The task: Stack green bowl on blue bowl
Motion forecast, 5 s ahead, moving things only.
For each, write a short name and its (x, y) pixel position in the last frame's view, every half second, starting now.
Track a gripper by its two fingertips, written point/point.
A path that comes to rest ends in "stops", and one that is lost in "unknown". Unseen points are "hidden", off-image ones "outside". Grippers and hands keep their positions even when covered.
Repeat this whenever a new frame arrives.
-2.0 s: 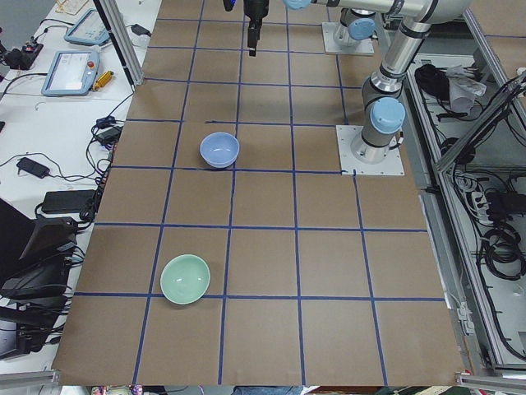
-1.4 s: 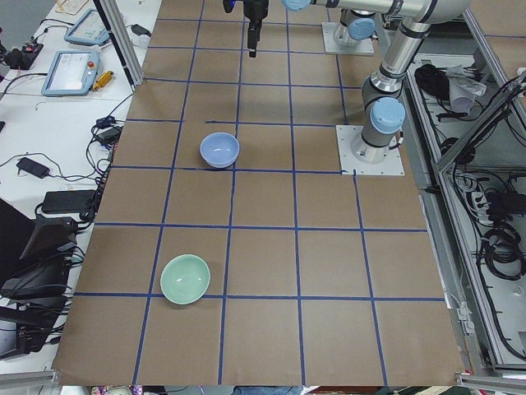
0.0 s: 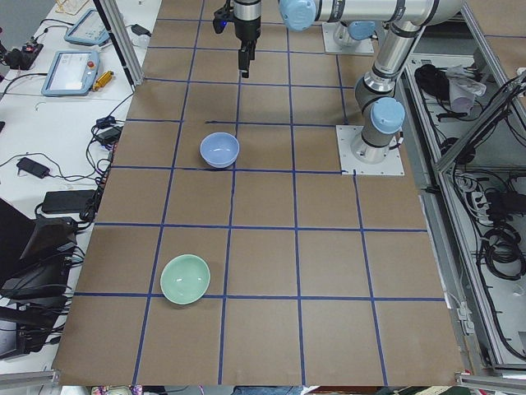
robot's left gripper: (246, 78)/(251, 61) (242, 119)/(253, 100) (233, 176)/(250, 156) (221, 227)/(242, 209) (209, 259)/(233, 244) (203, 273)/(229, 264) (200, 278)/(226, 272) (200, 279)/(225, 275) (198, 281)/(221, 277) (203, 280)/(215, 279) (209, 279)/(210, 279)

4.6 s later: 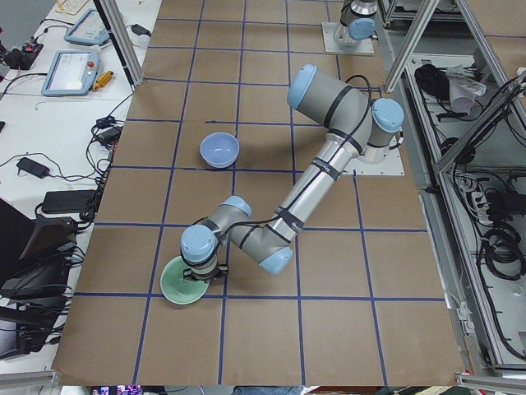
green bowl: (185, 279) (184, 278) (182, 277) (185, 253) (193, 206) (201, 159) (209, 133) (218, 138) (219, 147) stops
robot's left gripper: (206, 280)/(213, 279) (209, 279)/(210, 279) (208, 279)/(210, 278) (202, 263)/(203, 263) (201, 206)/(202, 206) (216, 147)/(217, 147) (232, 136)/(233, 136) (238, 143)/(239, 143) (231, 140)/(242, 141) (227, 118)/(247, 116) (232, 77)/(252, 69)

